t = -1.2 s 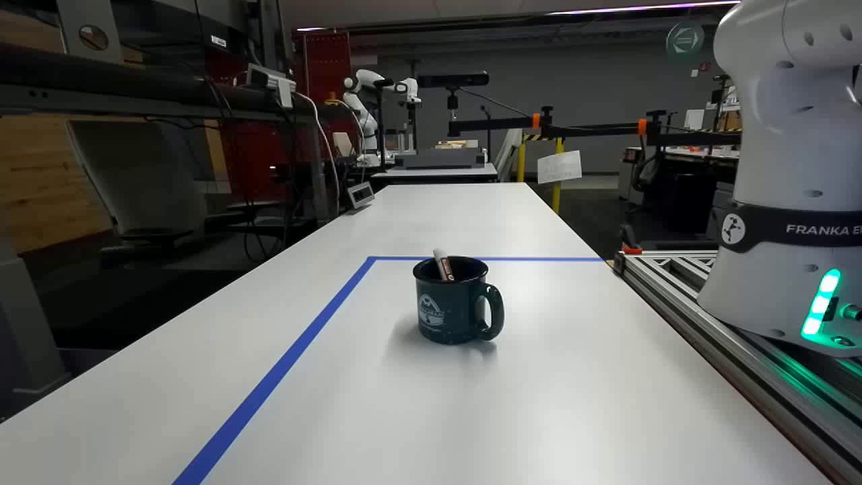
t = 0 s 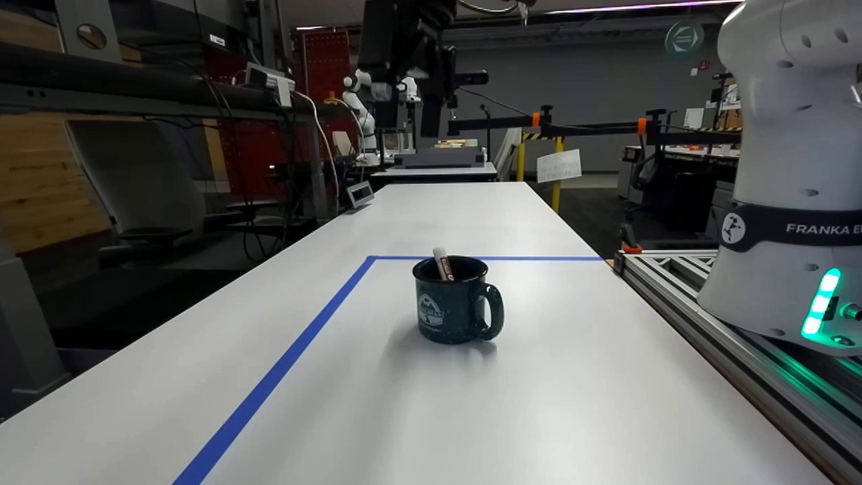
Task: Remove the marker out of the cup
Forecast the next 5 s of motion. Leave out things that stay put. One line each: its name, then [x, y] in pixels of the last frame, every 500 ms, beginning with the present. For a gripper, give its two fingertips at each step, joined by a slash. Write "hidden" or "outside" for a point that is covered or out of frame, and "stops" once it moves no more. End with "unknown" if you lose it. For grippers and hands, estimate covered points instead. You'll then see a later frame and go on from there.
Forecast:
white marker with red-brown cap: [451, 287] [451, 287] [451, 287] [451, 287] [451, 287] [451, 287] [451, 287] [451, 288] [447, 291] [435, 281] [423, 238]
dark green mug: [455, 300] [455, 300] [455, 300] [455, 300] [455, 300] [455, 300] [455, 300] [455, 301] [452, 304] [448, 310] [447, 317]
gripper: [427, 137]/[389, 131] [433, 150]/[395, 147] [441, 189]/[406, 199] [444, 202]/[404, 215] [455, 217]/[413, 233] [462, 232]/[424, 250] [453, 248]/[432, 260] [448, 258]/[428, 270] [437, 262]/[429, 267] [417, 270]/[408, 274] [412, 207]/[402, 208]

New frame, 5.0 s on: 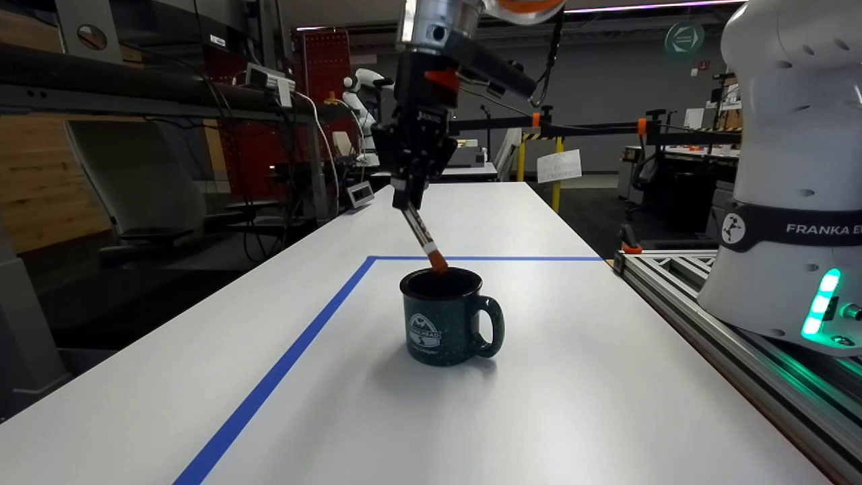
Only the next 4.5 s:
white marker with red-brown cap: [423, 238] [472, 193] [496, 233] [502, 271] [482, 287] hidden hidden hidden hidden hidden
gripper: [412, 207]/[402, 208] [462, 169]/[453, 168] [496, 216]/[488, 216] [487, 252]/[479, 254] [461, 270]/[454, 273] [443, 281]/[433, 287] [417, 243]/[392, 256] [437, 204]/[427, 221] [442, 195]/[432, 210] [442, 196]/[433, 211]

